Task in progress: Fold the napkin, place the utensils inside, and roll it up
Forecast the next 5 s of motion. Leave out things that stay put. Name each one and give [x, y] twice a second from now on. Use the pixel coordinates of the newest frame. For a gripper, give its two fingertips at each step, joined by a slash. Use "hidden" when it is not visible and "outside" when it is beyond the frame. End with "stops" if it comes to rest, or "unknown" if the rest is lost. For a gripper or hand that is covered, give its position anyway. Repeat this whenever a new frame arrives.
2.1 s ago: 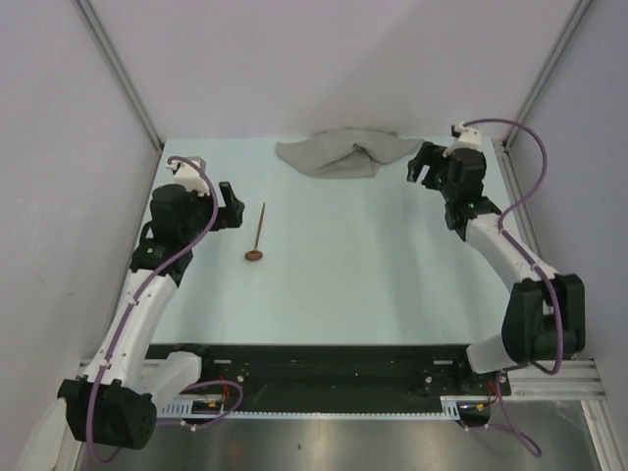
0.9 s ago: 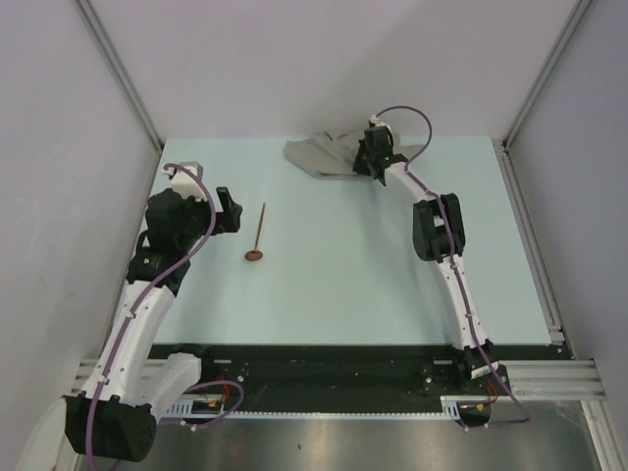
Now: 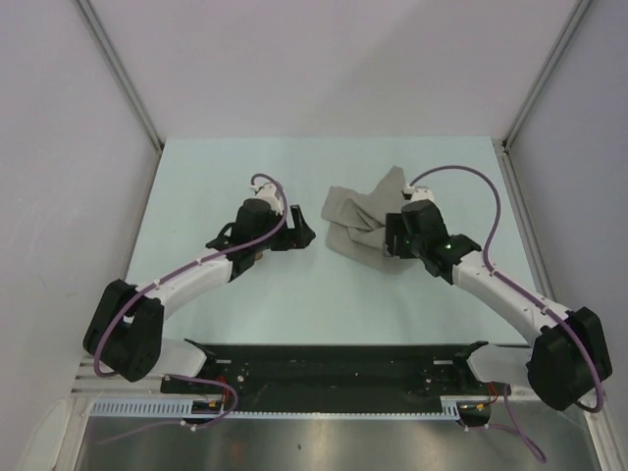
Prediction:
grey cloth napkin: [373, 221] [381, 226] [385, 225] [340, 185] [337, 201] [356, 232] [357, 232] [357, 232] [363, 213] [370, 186] [381, 162]
robot's left gripper: [288, 235]/[313, 234] [268, 226]/[292, 220] [264, 229]/[288, 223] [264, 214]/[287, 208] [256, 217]/[279, 210] [235, 234]/[259, 227] [243, 231]/[261, 225] [245, 228]/[258, 222] [255, 225]/[255, 225] [250, 166]/[250, 166] [206, 98]/[206, 98]
robot's right gripper: [385, 245]/[408, 244] [324, 240]/[340, 236] [328, 227]/[328, 227] [382, 74]/[382, 74] [457, 201]/[457, 201] [476, 215]/[476, 215] [474, 214]/[474, 214] [472, 213]/[472, 213] [471, 213]/[471, 213] [489, 154]/[489, 154] [581, 90]/[581, 90]

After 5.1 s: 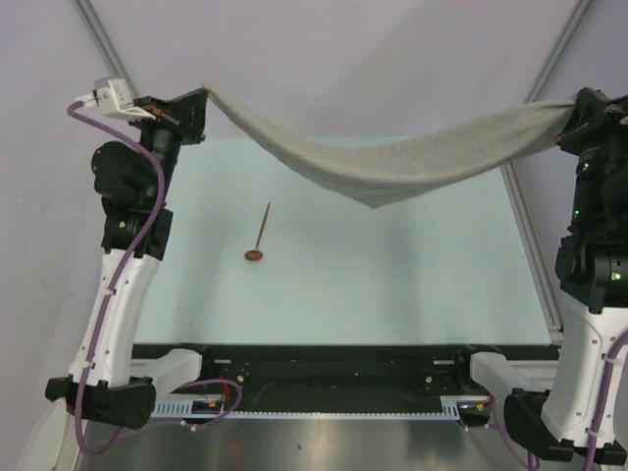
grey cloth napkin: [383, 159] [369, 212] [378, 215] [378, 215] [378, 215] [378, 215] [379, 219] [378, 223] stops
robot's left gripper: [207, 89]/[207, 89] [261, 168]/[285, 158] [310, 191]/[334, 191] [318, 244]/[338, 246] [319, 254]/[340, 255] [328, 253]/[341, 254] [328, 254]/[328, 254] [301, 235]/[301, 235] [299, 232]/[299, 232] stops
robot's right gripper: [584, 87]/[584, 87] [462, 226]/[462, 226] [465, 207]/[465, 207] [465, 211]/[465, 211] [465, 210]/[465, 210] [468, 211]/[468, 211] [485, 211]/[486, 212] [490, 231]/[503, 242] [457, 256]/[473, 264] [463, 275]/[475, 281] [466, 275]/[472, 279]

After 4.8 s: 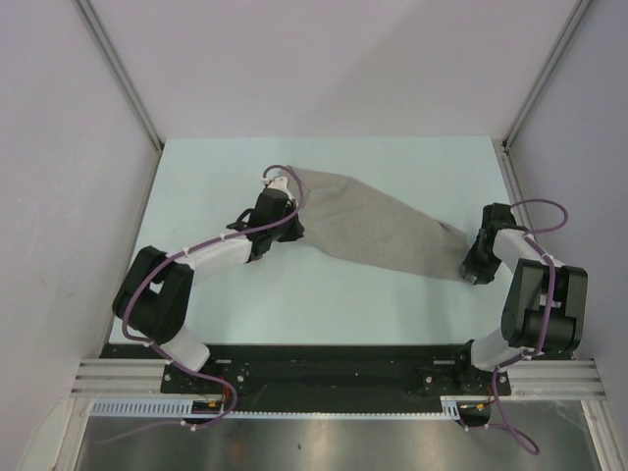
grey cloth napkin: [374, 224] [374, 223] [381, 200] [379, 169] [378, 198] [370, 222] stops
robot's left gripper: [302, 228]/[302, 228] [302, 228]/[302, 228] [287, 173]/[287, 173] [188, 114]/[188, 114] [254, 111]/[254, 111] [277, 164]/[301, 155] [265, 163]/[292, 155] [298, 250]/[325, 249] [293, 276]/[320, 275] [291, 280]/[319, 280] [194, 200]/[227, 190]
robot's right gripper: [466, 276]/[474, 281] [468, 274]/[468, 274] [502, 180]/[502, 180] [616, 122]/[616, 122] [516, 113]/[516, 113] [440, 159]/[455, 167] [439, 160]/[458, 168] [425, 251]/[444, 265] [443, 266]/[458, 285] [447, 258]/[466, 275] [335, 241]/[356, 235]

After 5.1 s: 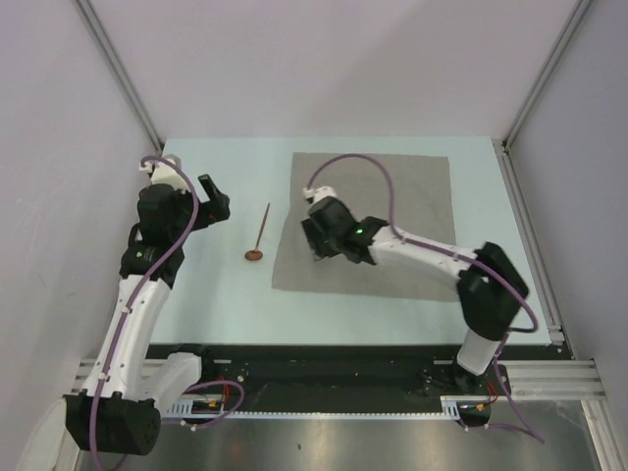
grey cloth napkin: [370, 227] [370, 227] [370, 227] [370, 227] [370, 227] [354, 239] [364, 231] [374, 223] [377, 219] [379, 216] [380, 215]
robot's left gripper: [192, 207]/[225, 198] [189, 217]/[221, 207] [189, 217]/[222, 208] [189, 218]/[222, 209] [189, 218]/[222, 209] [189, 219]/[222, 210] [187, 219]/[220, 210] [181, 222]/[214, 212] stops
robot's right gripper: [315, 248]/[334, 241] [276, 275]/[284, 267] [271, 288]/[278, 281] [271, 287]/[276, 281] [274, 284]/[274, 284] [262, 310]/[262, 310] [314, 242]/[314, 242] [372, 193]/[372, 193] [391, 174]/[391, 174] [405, 170]/[405, 170] [410, 165]/[410, 165]

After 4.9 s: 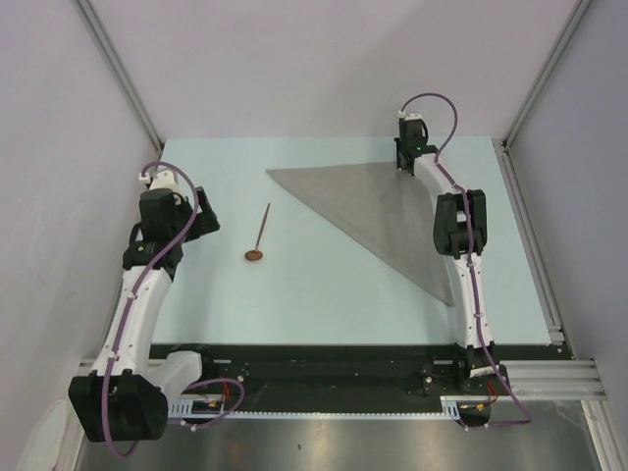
copper spoon: [259, 236] [259, 236] [259, 236] [259, 236] [259, 236] [259, 236] [259, 236] [261, 237] [271, 241] [288, 246] [304, 251]
robot's left gripper: [180, 226]/[212, 215] [179, 227]/[212, 216] [180, 228]/[212, 217] [179, 228]/[212, 217] [180, 229]/[213, 218] [192, 231]/[224, 223] [228, 257]/[254, 253] [240, 262]/[253, 259] [250, 258]/[252, 258] [252, 255]/[252, 255] [280, 256]/[280, 256]
robot's right gripper: [409, 163]/[409, 163] [413, 163]/[413, 163] [417, 160]/[417, 160] [420, 159]/[420, 159] [414, 158]/[428, 158] [404, 153]/[424, 153] [392, 181]/[412, 182] [374, 192]/[394, 192] [369, 193]/[389, 192] [347, 208]/[367, 199] [306, 263]/[318, 240]

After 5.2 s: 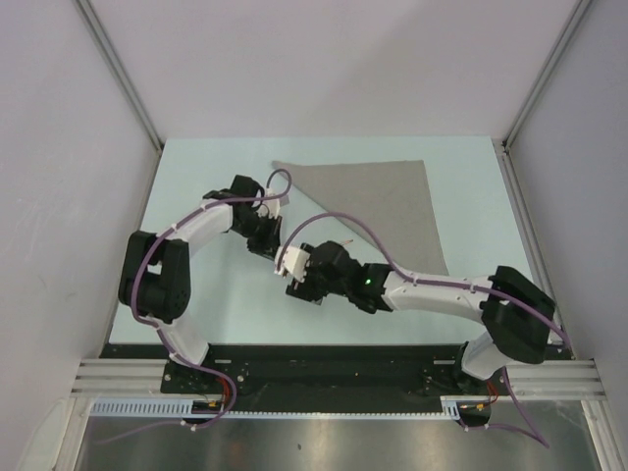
copper spoon: [310, 253] [315, 260] [315, 264] [315, 266] [316, 273] hidden [361, 207] stops
robot's left gripper: [283, 262]/[283, 262] [282, 266]/[282, 266] [284, 271]/[284, 271] [285, 271]/[285, 271] [254, 252]/[279, 256] [210, 226]/[240, 222] [210, 227]/[240, 223] [210, 227]/[241, 223] [210, 227]/[241, 223] [213, 227]/[244, 222] [238, 227]/[268, 228]
robot's right gripper: [301, 286]/[309, 262] [310, 287]/[315, 264] [316, 272]/[322, 251] [321, 267]/[323, 262] [332, 275]/[332, 274] [360, 221]/[360, 221] [370, 217]/[370, 216] [370, 219]/[372, 215] [370, 219]/[374, 214] [397, 222]/[404, 219] [444, 274]/[457, 282]

